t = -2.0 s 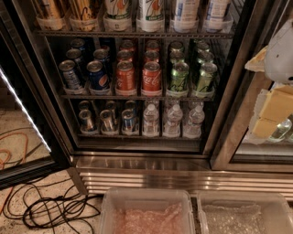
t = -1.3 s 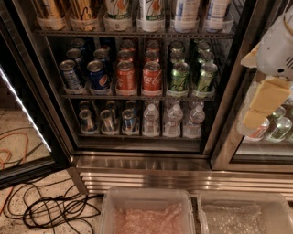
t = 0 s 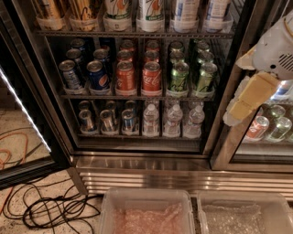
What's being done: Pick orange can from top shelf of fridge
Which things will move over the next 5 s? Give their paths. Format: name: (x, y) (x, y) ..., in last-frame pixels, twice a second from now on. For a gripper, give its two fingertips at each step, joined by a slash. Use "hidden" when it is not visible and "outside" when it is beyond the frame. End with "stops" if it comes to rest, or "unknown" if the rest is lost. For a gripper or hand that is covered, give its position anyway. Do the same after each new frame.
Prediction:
robot gripper: (227, 123)/(237, 64) (180, 119)/(202, 64) (144, 110)/(174, 62) (135, 112)/(167, 64) (109, 118)/(144, 72) (89, 116)/(126, 72) (81, 112)/(120, 69) (61, 98)/(100, 62) (54, 90)/(93, 57) (53, 76)/(95, 49) (53, 62)/(96, 40)

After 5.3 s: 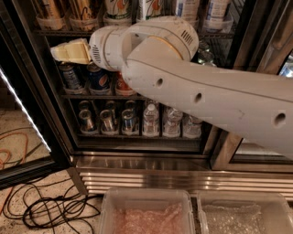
robot gripper: (52, 53)/(98, 34) (41, 40)/(87, 24) (33, 31)/(80, 18) (33, 25)/(79, 14) (41, 18)/(86, 10) (49, 11)/(92, 5) (48, 14)/(92, 8) (43, 21)/(89, 14) (43, 21)/(90, 14) (53, 27)/(97, 19) (59, 32)/(102, 23)

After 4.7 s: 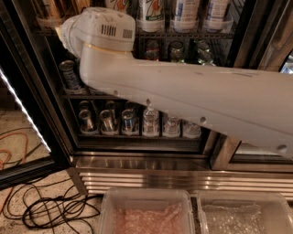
robot gripper: (56, 28)/(100, 21) (60, 33)/(103, 25) (64, 38)/(107, 28) (62, 23)/(104, 15) (65, 16)/(100, 3) (64, 16)/(101, 3) (64, 16)/(102, 4) (61, 10)/(100, 1) (63, 7)/(102, 0) (64, 3)/(103, 0) (65, 1)/(104, 0)

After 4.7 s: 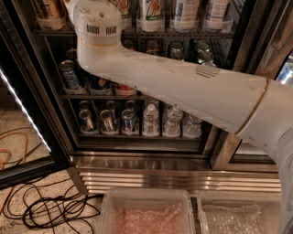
robot gripper: (65, 1)/(104, 0) (65, 1)/(104, 0) (68, 2)/(102, 0) (71, 4)/(98, 1) (71, 2)/(97, 1) (70, 0)/(96, 0) (70, 0)/(97, 0) (68, 0)/(95, 0) (66, 0)/(94, 0) (70, 2)/(98, 0) (82, 11)/(110, 6)

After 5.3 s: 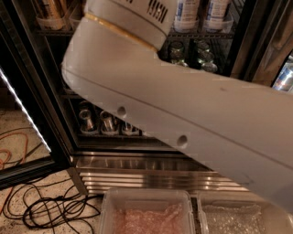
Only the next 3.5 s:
orange can: hidden hidden hidden (143, 125) (142, 129) (152, 139) (162, 149) (153, 151)
robot gripper: (91, 17)/(119, 13) (98, 29)/(126, 25) (118, 69)/(146, 67) (132, 100)/(159, 100) (130, 104)/(158, 104) (142, 116)/(167, 117) (153, 128)/(176, 131) (144, 130)/(167, 131)

